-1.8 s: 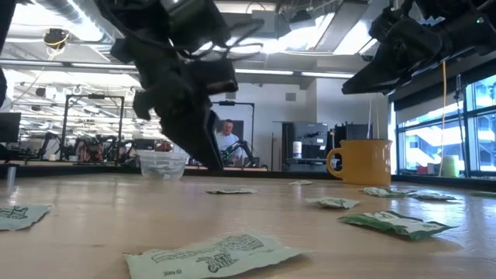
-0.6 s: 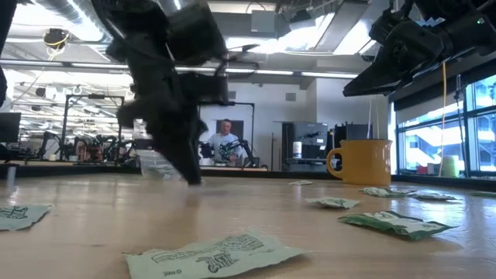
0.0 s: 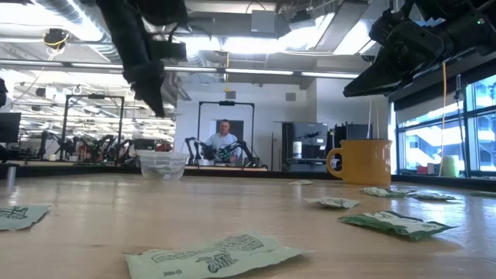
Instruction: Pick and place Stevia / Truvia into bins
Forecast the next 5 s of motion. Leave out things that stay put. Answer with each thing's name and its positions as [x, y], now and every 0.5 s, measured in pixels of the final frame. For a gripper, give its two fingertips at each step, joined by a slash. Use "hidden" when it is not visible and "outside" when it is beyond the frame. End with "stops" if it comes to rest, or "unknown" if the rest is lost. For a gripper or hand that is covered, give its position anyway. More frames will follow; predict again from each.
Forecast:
light green sweetener packet: [162, 117] [153, 153] [156, 159] [158, 164] stops
robot's left gripper: [161, 116]/[161, 116] [153, 150]/[153, 150] [154, 149]/[155, 151] [187, 95]/[189, 94] [181, 74]/[181, 70] [178, 78]/[177, 74] [178, 78]/[177, 74] [177, 79]/[177, 75] [177, 80]/[176, 76] [175, 84]/[175, 81] [175, 84]/[175, 81]
robot's right gripper: [344, 90]/[343, 94] [345, 91]/[344, 94] [345, 91]/[344, 94] [340, 84]/[340, 89] [308, 99]/[311, 102] [300, 156]/[305, 156] [305, 173]/[310, 172] [296, 160]/[298, 159] [304, 162]/[302, 161] [305, 176]/[304, 174] [308, 180]/[306, 178]

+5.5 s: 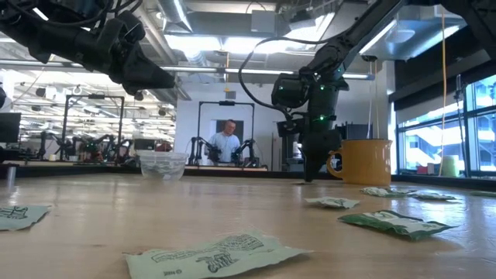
light green sweetener packet: [301, 182] [300, 176] [282, 143] [262, 120] [241, 101] [228, 91] [216, 100] [187, 121] [170, 139] [171, 144] [167, 160]
robot's left gripper: [175, 86]/[174, 82] [175, 86]/[174, 82] [177, 85]/[177, 80] [200, 93]/[202, 83] [222, 91]/[225, 80] [224, 97]/[225, 93] [222, 96]/[222, 95] [169, 137]/[170, 137] [161, 133]/[161, 133] [166, 143]/[166, 143] [163, 158]/[164, 157]
robot's right gripper: [309, 184]/[308, 183] [308, 180]/[308, 180] [290, 144]/[290, 144] [237, 90]/[237, 90] [233, 84]/[233, 84] [233, 83]/[233, 82] [241, 88]/[239, 81] [303, 94]/[301, 90] [325, 100]/[325, 98] [340, 120]/[341, 117] [341, 121]/[341, 118]

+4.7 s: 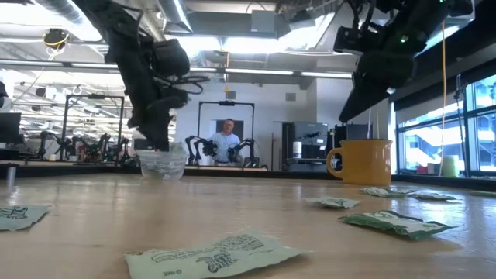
light green sweetener packet: [171, 153] [164, 165] stops
light green sweetener packet: [485, 194] [485, 194] [485, 194] [485, 194] [485, 194] [485, 194] [485, 194] [460, 178] [358, 88] [281, 12] hidden
robot's left gripper: [166, 153]/[167, 153] [163, 154]/[165, 154] [178, 111]/[180, 110] [191, 73]/[192, 70] [191, 75]/[191, 71] [191, 75]/[191, 71] [191, 75]/[191, 71] [191, 75]/[191, 71] [200, 64]/[199, 59] [245, 39]/[238, 26] [269, 4]/outside
robot's right gripper: [341, 121]/[341, 118] [342, 121]/[342, 118] [390, 133]/[391, 133] [445, 142]/[455, 137] [455, 144]/[461, 139] [480, 191]/[486, 186] [485, 200]/[488, 198] [481, 185]/[481, 185] [306, 70]/[306, 71] outside outside

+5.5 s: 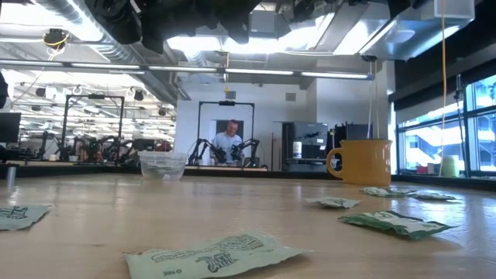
light green sweetener packet: hidden hidden [252, 29] [192, 111] [176, 136] [160, 160] stops
robot's left gripper: outside outside [259, 30]/[258, 30] [182, 115]/[182, 115] [163, 142]/[163, 142] [160, 149]/[161, 150] [173, 113]/[175, 113] [218, 66]/[216, 61] [217, 48]/[215, 41] stops
robot's right gripper: outside outside [306, 29]/[302, 40] [354, 93]/[353, 97] [351, 96]/[351, 101] [351, 97]/[351, 101] [352, 97]/[351, 101] [382, 129]/[376, 132] [397, 177]/[400, 176] [409, 198]/[412, 196] [410, 195]/[410, 195]

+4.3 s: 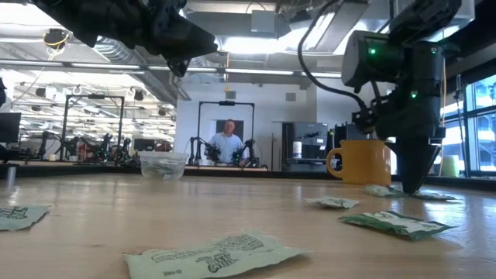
light green sweetener packet: [402, 191] [403, 189] [379, 166] [316, 112] [279, 79] [278, 80] [274, 83] [269, 82] [256, 89] [199, 120] [170, 145]
robot's left gripper: [217, 49]/[214, 43] [217, 49]/[214, 43] [218, 52]/[217, 47] [224, 74]/[226, 65] [252, 73]/[256, 61] [273, 76]/[278, 65] [266, 88]/[271, 78] [268, 84]/[270, 80] [260, 88]/[260, 88] [183, 123]/[183, 123] [165, 143]/[166, 143]
robot's right gripper: [409, 195]/[412, 192] [411, 197]/[412, 196] [402, 172]/[402, 172] [320, 113]/[320, 113] [284, 86]/[284, 86] [287, 89]/[287, 89] [283, 86]/[283, 86] [279, 82]/[279, 81] [293, 89]/[294, 87] [344, 125]/[343, 124] [354, 131]/[353, 131]

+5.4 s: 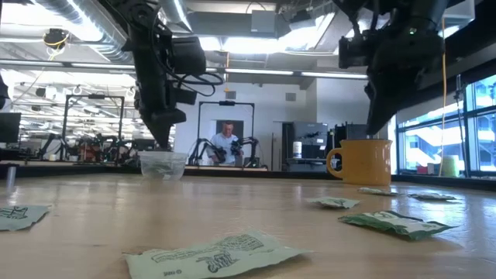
light green sweetener packet: [432, 197] [432, 197] [432, 197] [433, 194] [401, 168] [348, 125] [294, 83] [283, 76] [271, 83] [216, 111] [174, 139]
robot's left gripper: [163, 145]/[164, 147] [186, 120]/[190, 120] [220, 58]/[218, 50] [216, 62]/[215, 55] [217, 66]/[217, 59] [231, 80]/[232, 69] [268, 77]/[271, 62] [281, 85]/[284, 73] [281, 81]/[281, 80] [227, 111]/[228, 111] [173, 136]/[173, 136]
robot's right gripper: [372, 133]/[369, 134] [429, 141]/[427, 142] [432, 177]/[434, 176] [433, 201]/[434, 200] [432, 185]/[432, 185] [308, 87]/[308, 87] [286, 72]/[286, 72] [286, 71]/[286, 71] [285, 71]/[286, 71] [334, 100]/[337, 99] [342, 122]/[346, 121]

